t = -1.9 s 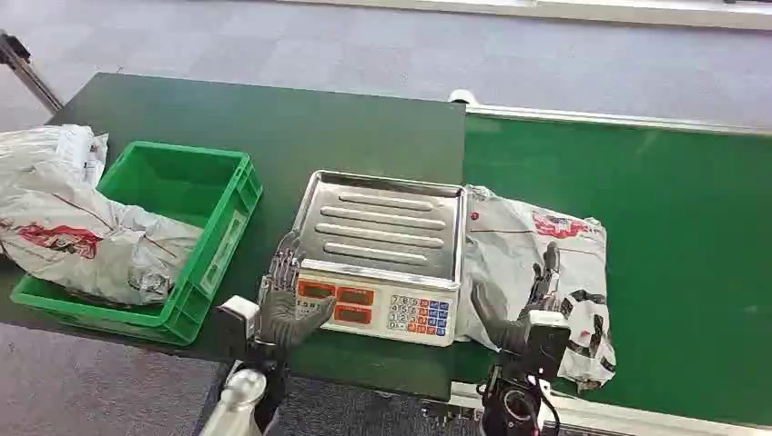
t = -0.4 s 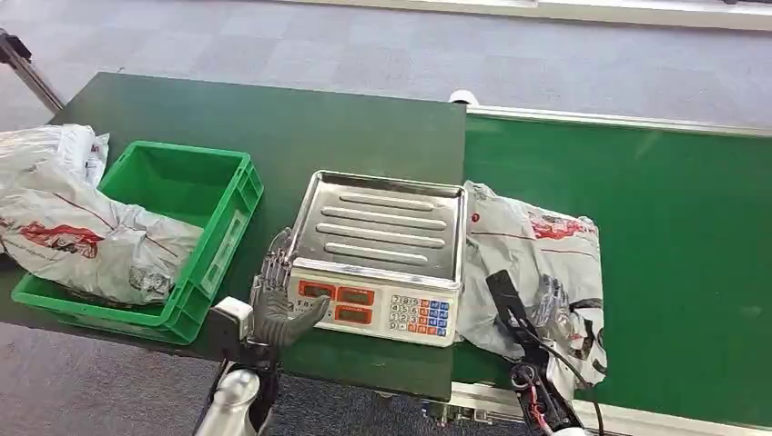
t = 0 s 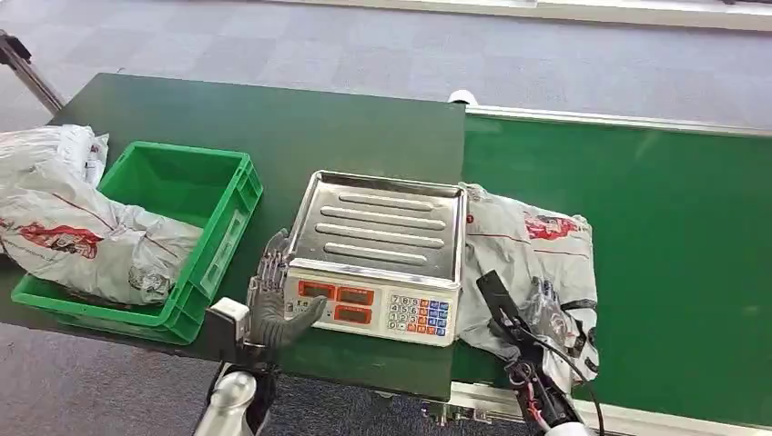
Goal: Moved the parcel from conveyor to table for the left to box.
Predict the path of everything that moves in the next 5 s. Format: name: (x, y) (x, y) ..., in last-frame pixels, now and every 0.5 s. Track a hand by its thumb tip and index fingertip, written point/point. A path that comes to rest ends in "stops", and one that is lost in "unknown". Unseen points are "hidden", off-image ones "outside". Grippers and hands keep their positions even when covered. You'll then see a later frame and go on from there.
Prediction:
white plastic parcel with red and black print: (527, 283) (516, 283) (514, 283) (620, 213) (656, 184) (497, 135) (362, 171) (349, 185) (364, 171) (357, 201) (359, 206)
left robot hand: (323, 299)/(286, 230) (318, 301)/(281, 232) (316, 302)/(276, 234) (320, 295)/(279, 228) (324, 290)/(284, 223) (314, 284)/(270, 220) (304, 283)/(261, 217) (300, 286)/(255, 219) stops
right robot hand: (497, 318)/(538, 279) (495, 314)/(519, 287) (495, 310)/(516, 282) (592, 273)/(635, 271) (652, 264)/(707, 271) (478, 218)/(512, 194) (380, 219)/(386, 185) (364, 228)/(365, 195) (375, 211)/(379, 177) (370, 219)/(376, 169) (381, 222)/(392, 136)

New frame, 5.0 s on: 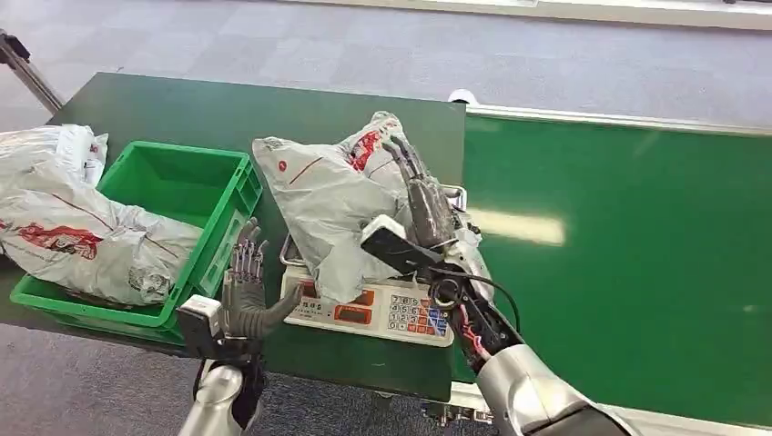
white plastic parcel with red and black print: (359, 206) (359, 206) (359, 206) (359, 206) (359, 206) (359, 204) (357, 195) (359, 175) (296, 138) (162, 122) (123, 167)
white plastic mailer bag: hidden hidden hidden hidden (770, 334) (767, 332) (763, 330) (758, 330) (755, 331) (751, 332) (747, 333)
left robot hand: (300, 285)/(255, 219) (294, 281)/(249, 219) (303, 277)/(251, 208) (325, 263)/(277, 185) (351, 232)/(359, 176) (358, 224)/(374, 187) (345, 216)/(345, 190) (338, 187)/(326, 161) (300, 183)/(292, 155) (176, 173)/(151, 151) (131, 183)/(99, 168)
right robot hand: (381, 222)/(392, 136) (416, 207)/(481, 140) (465, 251)/(543, 189) (484, 267)/(564, 208) (461, 274)/(535, 214) (452, 279)/(523, 218) (451, 282)/(520, 221) (451, 282)/(520, 222) (454, 283)/(523, 225) (459, 284)/(528, 229) (461, 286)/(531, 232)

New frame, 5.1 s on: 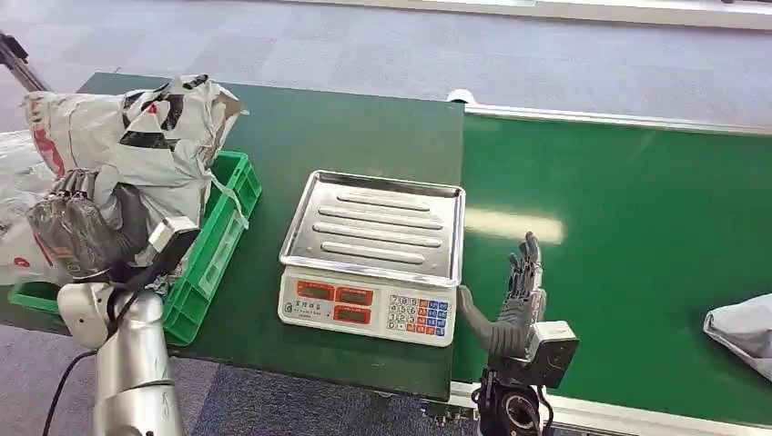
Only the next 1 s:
white plastic parcel with red and black print: (121, 178) (135, 202) (151, 210)
left robot hand: (127, 185)/(94, 172) (154, 188)/(121, 179) (163, 194)/(103, 152)

